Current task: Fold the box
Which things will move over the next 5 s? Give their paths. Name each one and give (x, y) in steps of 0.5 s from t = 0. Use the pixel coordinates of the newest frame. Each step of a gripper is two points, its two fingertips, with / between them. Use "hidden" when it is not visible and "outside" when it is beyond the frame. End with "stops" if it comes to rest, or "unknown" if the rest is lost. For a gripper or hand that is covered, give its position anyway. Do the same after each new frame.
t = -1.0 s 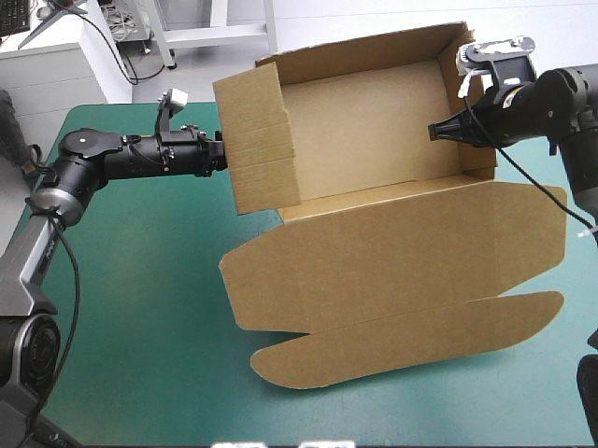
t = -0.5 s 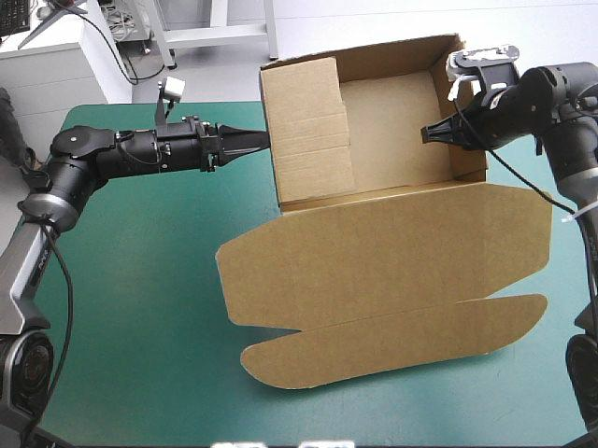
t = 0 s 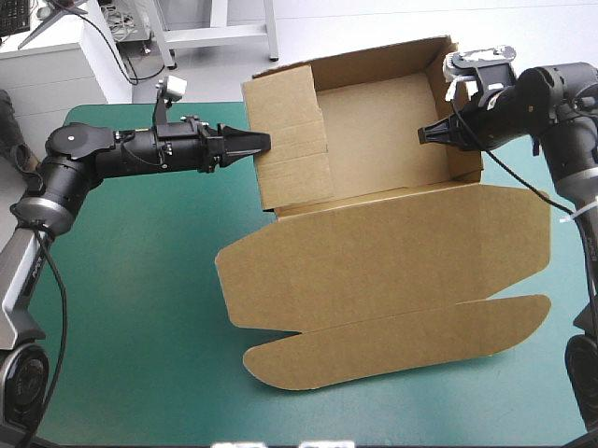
brown cardboard box: (377, 219) (360, 243) (342, 267) (330, 283) (336, 280) (341, 278) stops
left gripper: (270, 139)/(270, 146) (257, 161)/(260, 165) (244, 183)/(249, 184) (237, 199)/(245, 198) (234, 204)/(257, 205) (232, 202)/(266, 206) (221, 170)/(256, 173) (151, 99)/(185, 103) (60, 192)/(74, 199) (58, 353)/(66, 359) (87, 385)/(95, 390)
right gripper: (443, 131)/(452, 130) (419, 153)/(428, 152) (396, 176)/(404, 175) (382, 192)/(390, 191) (379, 195)/(393, 193) (374, 188)/(397, 183) (376, 164)/(406, 159) (387, 142)/(418, 137) (387, 142)/(418, 138) (376, 171)/(403, 165) (384, 183)/(394, 181)

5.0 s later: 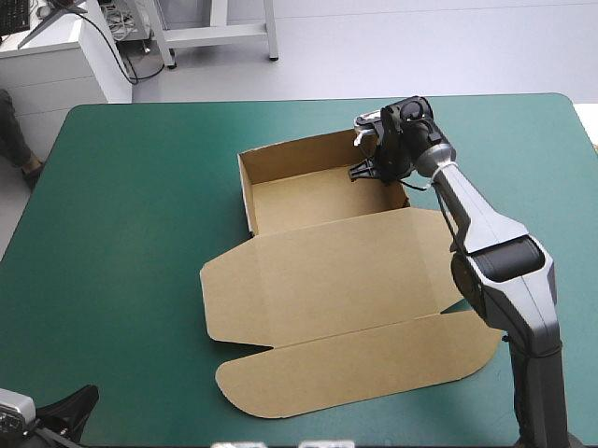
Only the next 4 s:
brown cardboard box: (344, 276) (430, 236) (503, 231) (517, 233) stops
left gripper: (90, 385)/(97, 391) (90, 385)/(97, 391) (88, 384)/(96, 389) (86, 383)/(93, 388) (85, 382)/(92, 387) (84, 381)/(92, 386) (83, 380)/(92, 384) (91, 381)/(99, 387) (102, 387)/(109, 392)
right gripper: (385, 184)/(393, 182) (500, 170)/(508, 171) (585, 185)/(592, 187) outside outside (563, 200)/(596, 202) (543, 284)/(560, 284) (504, 342)/(511, 340) (489, 351)/(495, 348)

